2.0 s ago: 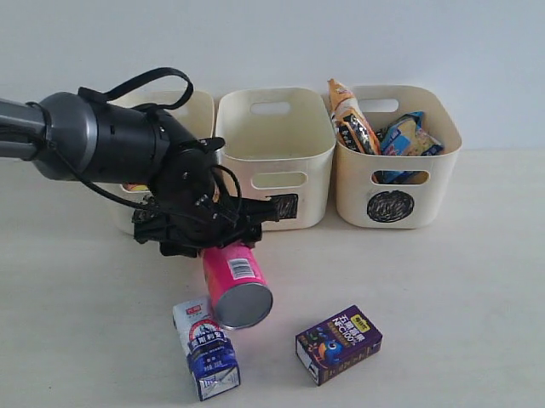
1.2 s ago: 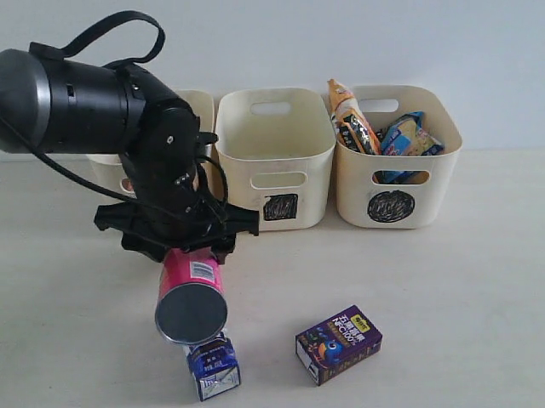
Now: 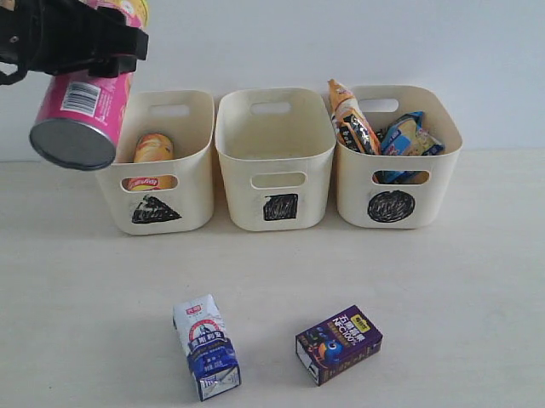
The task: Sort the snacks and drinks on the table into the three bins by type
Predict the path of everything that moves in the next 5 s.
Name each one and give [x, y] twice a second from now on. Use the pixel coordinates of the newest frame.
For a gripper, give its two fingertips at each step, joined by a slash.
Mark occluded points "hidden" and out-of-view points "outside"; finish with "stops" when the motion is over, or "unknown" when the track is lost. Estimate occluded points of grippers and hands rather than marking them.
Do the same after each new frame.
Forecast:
pink chip can with yellow lid: [93, 82] [143, 80] [169, 91] [173, 104] [174, 118] [177, 137] [179, 148] stops
robot's left gripper: [63, 48]/[128, 59] [128, 59]/[174, 64] [155, 87]/[196, 92] [157, 94]/[198, 99] [148, 98]/[204, 104] [108, 58]/[121, 61] [77, 95]/[80, 96] [133, 204]/[134, 207] [170, 245]/[168, 249] [227, 263]/[177, 313] [232, 296]/[175, 339]

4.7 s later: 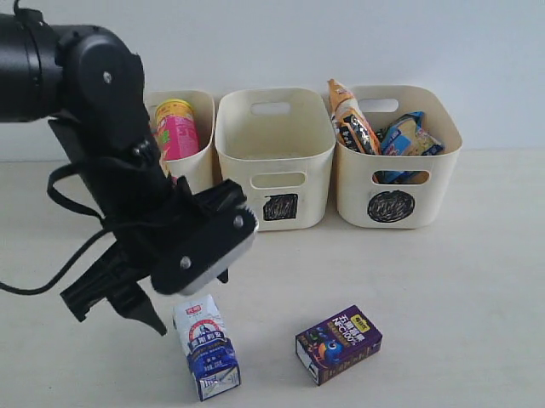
blue and white milk carton: [206, 347] [206, 347] [206, 347] [214, 344] [244, 261] [270, 142] [270, 73] [278, 74] [271, 92] [270, 142] [272, 192]
robot's left gripper: [224, 278]/[168, 325] [234, 313]/[177, 354] [235, 333]/[181, 365] [236, 332]/[201, 360] [247, 245]/[231, 287] [270, 126]/[280, 169] [262, 60]/[288, 90] [271, 68]/[298, 92] [260, 88]/[285, 110] [254, 81]/[293, 113] [255, 67]/[267, 77]

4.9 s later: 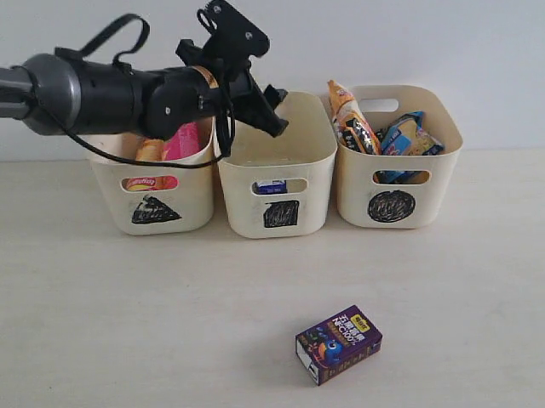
purple juice box: [339, 344] [339, 344] [339, 344] [339, 344] [339, 344] [339, 344] [339, 344] [338, 324] [286, 180] [264, 94] [258, 92]
robot's left gripper: [252, 67]/[286, 96] [220, 83]/[223, 86] [297, 185]/[299, 188] [309, 264]/[318, 281] [329, 305]/[376, 393] [337, 307]/[387, 387] [326, 319]/[371, 387] [338, 312]/[357, 346] [281, 163]/[304, 187] [254, 82]/[279, 103] [247, 83]/[272, 101]

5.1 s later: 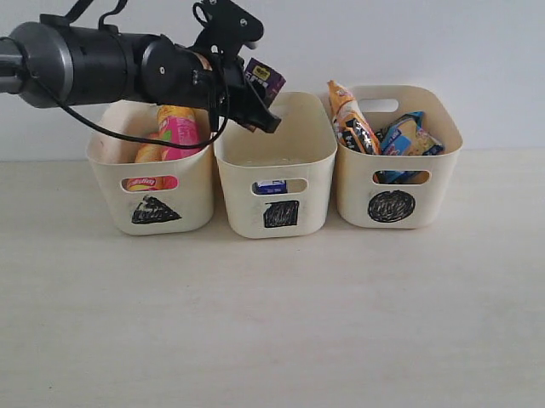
purple juice box: [256, 94] [266, 163] [282, 181] stops
robot's left gripper: [249, 85]/[273, 103] [249, 92]/[281, 116] [252, 85]/[266, 96] [207, 102]/[210, 104] [126, 119]/[130, 121] [9, 194]/[13, 196] outside/[3, 166] outside outside outside outside

